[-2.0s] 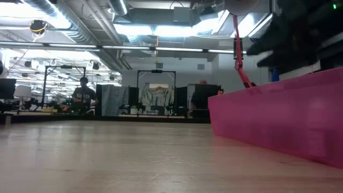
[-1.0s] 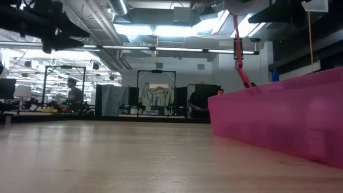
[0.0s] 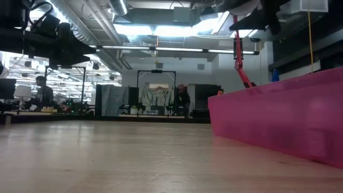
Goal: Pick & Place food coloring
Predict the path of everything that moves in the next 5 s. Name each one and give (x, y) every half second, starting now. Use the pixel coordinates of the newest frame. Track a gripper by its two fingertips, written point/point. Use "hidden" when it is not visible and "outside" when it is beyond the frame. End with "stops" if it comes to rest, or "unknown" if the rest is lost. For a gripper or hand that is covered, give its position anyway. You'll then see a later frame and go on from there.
robot's right gripper: (221, 8)/(232, 25) (199, 9)/(209, 24) (173, 29)/(190, 34) (181, 83)/(198, 88) (198, 96)/(215, 99) (208, 99)/(226, 100) (216, 106)/(233, 106) (213, 105)/(226, 105) (218, 104)/(221, 104) (219, 105)/(219, 105) (213, 105)/(223, 105)

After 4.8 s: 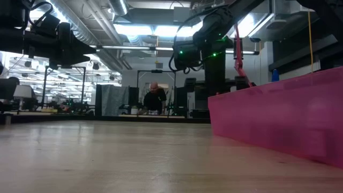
orange food coloring bottle: (218, 109) (218, 109) (218, 109) (216, 109) (213, 109) (210, 109) stops
robot's right gripper: (214, 106)/(219, 106) (213, 104)/(228, 103) (217, 102)/(230, 101) (213, 102)/(226, 102) (209, 104)/(219, 103) (207, 106)/(215, 106) (205, 110)/(210, 111) (201, 104)/(203, 104) (186, 83)/(189, 83) (187, 65)/(194, 64) (186, 80)/(195, 78)

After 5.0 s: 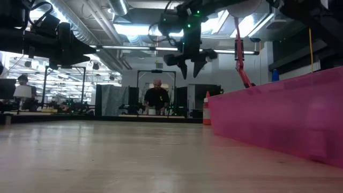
orange food coloring bottle: (208, 109) (208, 109) (208, 109) (208, 109) (208, 109) (208, 109) (207, 109) (207, 108) (197, 79) (187, 47) (211, 12)
robot's right gripper: (186, 79)/(195, 77) (200, 86)/(209, 84) (203, 87)/(212, 85) (200, 87)/(213, 85) (199, 97)/(214, 95) (199, 104)/(215, 102) (201, 105)/(212, 103) (203, 103)/(210, 102) (190, 95)/(196, 93) (176, 46)/(182, 47) outside

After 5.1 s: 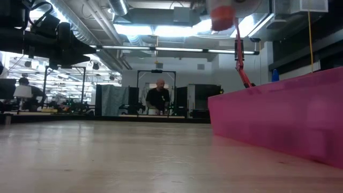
orange food coloring bottle: (221, 2) (267, 38) (314, 75) (310, 85) (307, 96) (304, 105) stops
robot's right gripper: outside outside (319, 45)/(309, 50) (304, 68)/(296, 72) (302, 70)/(290, 74) (322, 51)/(302, 57) outside/(337, 57) outside outside outside outside/(335, 24)

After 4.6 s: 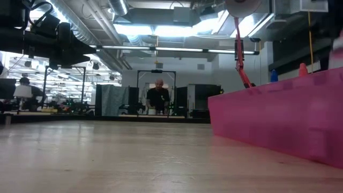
pink food coloring bottle: (340, 64) (338, 62) (331, 84) (317, 102) (325, 105) (325, 105) (325, 105) (325, 105) (324, 104) (320, 104) (316, 104)
robot's right gripper: outside outside/(342, 24) outside/(328, 68) outside/(321, 70) outside outside outside outside outside outside outside

